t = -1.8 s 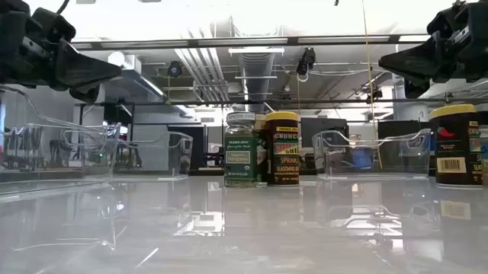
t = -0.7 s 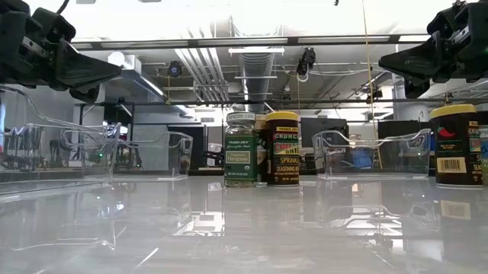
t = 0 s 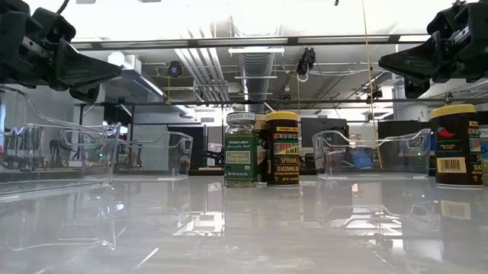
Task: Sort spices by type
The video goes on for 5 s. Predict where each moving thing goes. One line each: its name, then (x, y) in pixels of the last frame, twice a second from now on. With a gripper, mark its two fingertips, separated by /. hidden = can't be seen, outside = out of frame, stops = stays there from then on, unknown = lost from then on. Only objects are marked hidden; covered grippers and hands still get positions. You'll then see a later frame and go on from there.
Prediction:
robot's right gripper: (379, 71)/(379, 71) (379, 71)/(379, 71) (379, 71)/(379, 71) (379, 71)/(379, 71) (379, 71)/(379, 71) (379, 41)/(379, 42) (334, 32)/(329, 46) (279, 56)/(280, 69) (282, 98)/(282, 102) (284, 105)/(282, 109) (279, 125)/(275, 129)

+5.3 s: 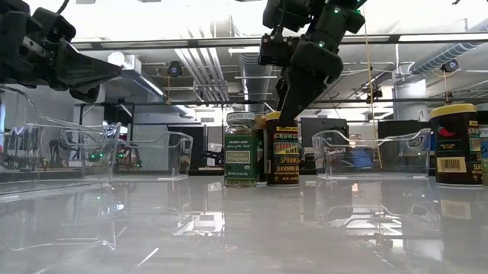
brown seasoning shaker with yellow lid: (283, 149) (303, 118) (337, 101) (348, 124) (340, 145) (337, 150) stops
robot's right gripper: (280, 126)/(275, 129) (291, 96)/(287, 101) (338, 69)/(340, 67) (344, 114)/(349, 113) (334, 132)/(336, 133) (331, 135)/(332, 136) (334, 135)/(335, 136) (334, 135)/(334, 135) (325, 100)/(329, 102) (362, 65)/(352, 79) (408, 61)/(368, 76)

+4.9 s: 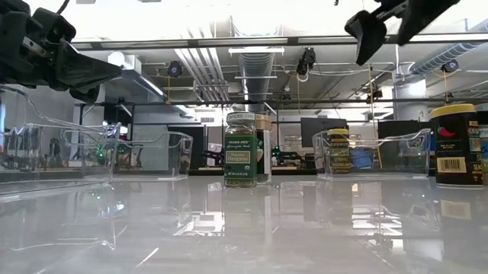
brown seasoning shaker with yellow lid: (456, 147) (456, 147) (456, 147) (456, 147) (456, 147) (456, 147) (456, 147) (455, 147) (457, 147) (436, 135) (398, 116)
robot's right gripper: (396, 48)/(359, 65) (470, 88)/(411, 101) outside/(421, 113) outside/(426, 110) outside/(426, 115) outside/(425, 121) outside/(428, 122) (480, 119)/(436, 122) outside/(431, 121) (481, 120)/(432, 124) (411, 102)/(380, 98)

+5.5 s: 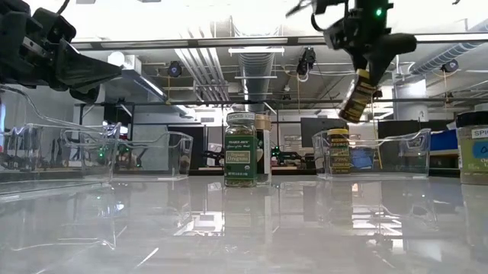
brown seasoning shaker with yellow lid: (360, 97) (371, 118) (369, 132) (368, 142) (365, 148) (362, 149) stops
robot's right gripper: (375, 85)/(363, 79) (386, 105)/(376, 104) (373, 117)/(365, 117) (374, 125)/(367, 126) (371, 131)/(365, 133) (366, 133)/(360, 135) (366, 134)/(359, 136) (365, 135)/(358, 136) (365, 135)/(358, 137) (366, 134)/(357, 136) (372, 131)/(362, 134)

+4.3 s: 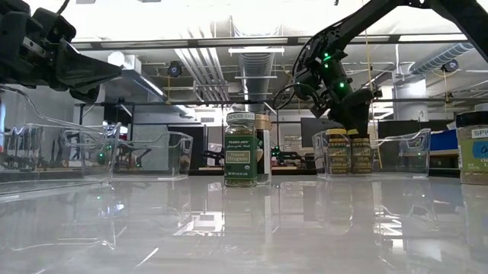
robot's right gripper: (365, 135)/(358, 137) (371, 131)/(361, 134) (375, 130)/(364, 132) (378, 130)/(367, 128) (373, 133)/(362, 132) (371, 133)/(361, 132) (369, 134)/(360, 133) (371, 128)/(360, 125) (359, 108)/(351, 104) (359, 86)/(350, 86) (394, 39)/(380, 53)

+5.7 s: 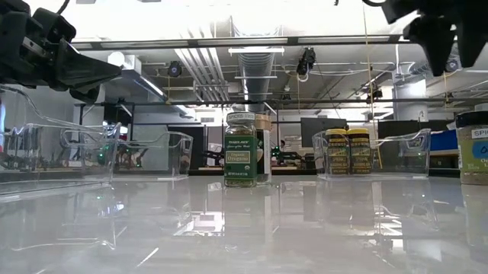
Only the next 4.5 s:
black-lidded spice jar with blue tape: (481, 148) (481, 148) (481, 148) (482, 148) (481, 148) (399, 89) (372, 50) (349, 12) hidden hidden
robot's right gripper: (469, 67)/(440, 75) outside/(456, 100) outside/(462, 113) outside/(470, 122) outside/(470, 123) (410, 62)/(398, 71) (356, 12)/(343, 29) outside outside outside

